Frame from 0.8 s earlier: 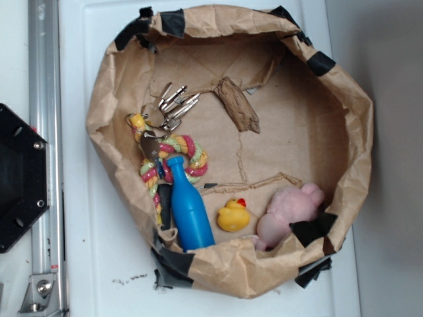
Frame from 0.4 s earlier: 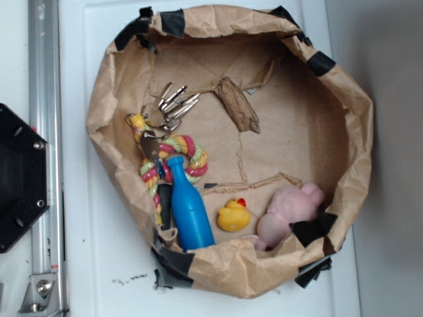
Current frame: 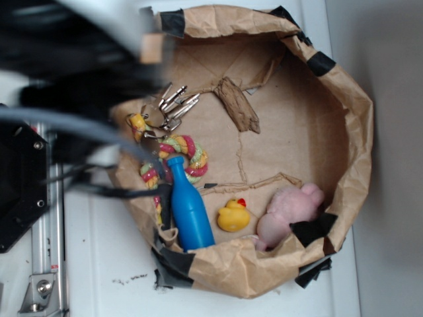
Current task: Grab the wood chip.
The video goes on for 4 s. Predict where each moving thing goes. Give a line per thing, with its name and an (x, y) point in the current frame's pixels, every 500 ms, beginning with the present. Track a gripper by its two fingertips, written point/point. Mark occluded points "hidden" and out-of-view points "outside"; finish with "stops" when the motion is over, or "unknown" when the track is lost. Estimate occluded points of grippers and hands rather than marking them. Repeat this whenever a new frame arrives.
brown wood chip: (238, 105) hidden hidden (238, 105) (238, 105) (242, 103) (246, 100) hidden hidden
blue plastic bottle: (190, 210) (190, 210) (190, 210) (239, 168) (245, 148) (245, 143) (246, 139) (246, 129) (246, 116)
black robot gripper: (83, 109)/(126, 63) (134, 115)/(181, 73) (186, 122)/(237, 83) (211, 116)/(256, 83) (219, 114)/(263, 86) (226, 109)/(259, 88) (233, 105)/(256, 90) (231, 105)/(251, 93) (223, 108)/(245, 96)

